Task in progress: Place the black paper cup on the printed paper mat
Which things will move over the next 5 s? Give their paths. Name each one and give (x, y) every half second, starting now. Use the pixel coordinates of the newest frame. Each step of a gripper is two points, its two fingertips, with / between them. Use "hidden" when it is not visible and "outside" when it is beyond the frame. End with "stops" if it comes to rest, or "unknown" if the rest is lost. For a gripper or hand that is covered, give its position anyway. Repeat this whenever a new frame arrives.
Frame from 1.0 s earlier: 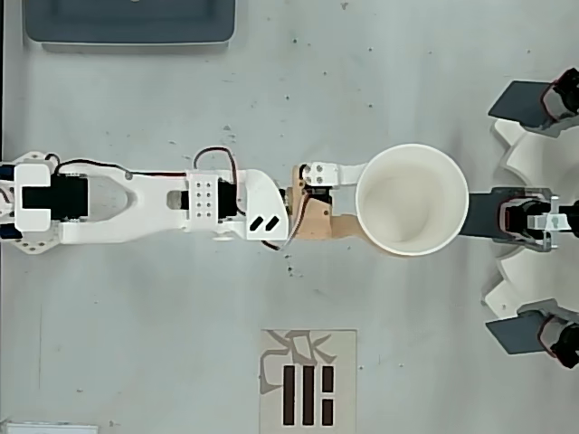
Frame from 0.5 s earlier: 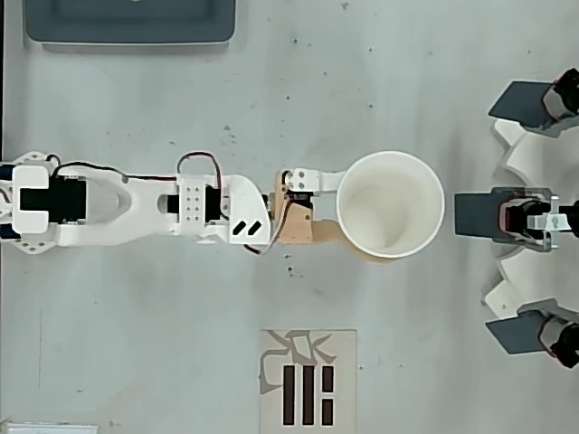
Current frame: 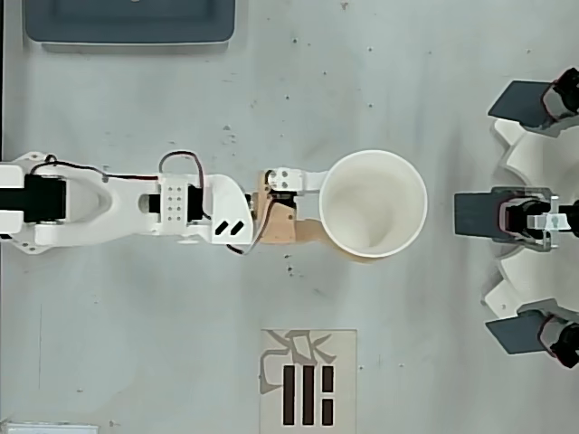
black paper cup with white interior: (372, 204) (318, 206) (272, 214) (246, 234) (241, 271) (247, 341) (261, 385) (283, 402) (297, 417) (305, 417) (309, 416)
gripper: (369, 214)/(369, 211) (321, 214)/(322, 208) (281, 213)/(281, 208) (261, 229)/(261, 227) (254, 269)/(254, 268) (258, 331)/(258, 331) (270, 376)/(270, 376) (292, 394)/(292, 394) (304, 408)/(304, 408) (313, 412)/(313, 412) (313, 410)/(314, 407)

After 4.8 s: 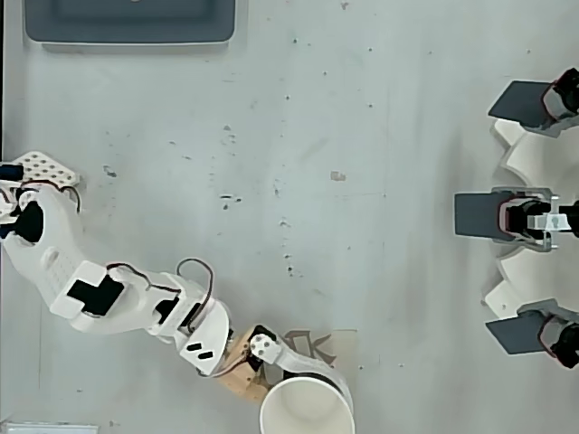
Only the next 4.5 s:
gripper: (313, 411)/(313, 411) (310, 417)/(322, 401) outside/(327, 396) (261, 428)/(310, 377) (235, 416)/(283, 363) (244, 361)/(263, 327) (263, 292)/(267, 275) (288, 227)/(288, 211) (334, 209)/(334, 192) (377, 201)/(376, 188)

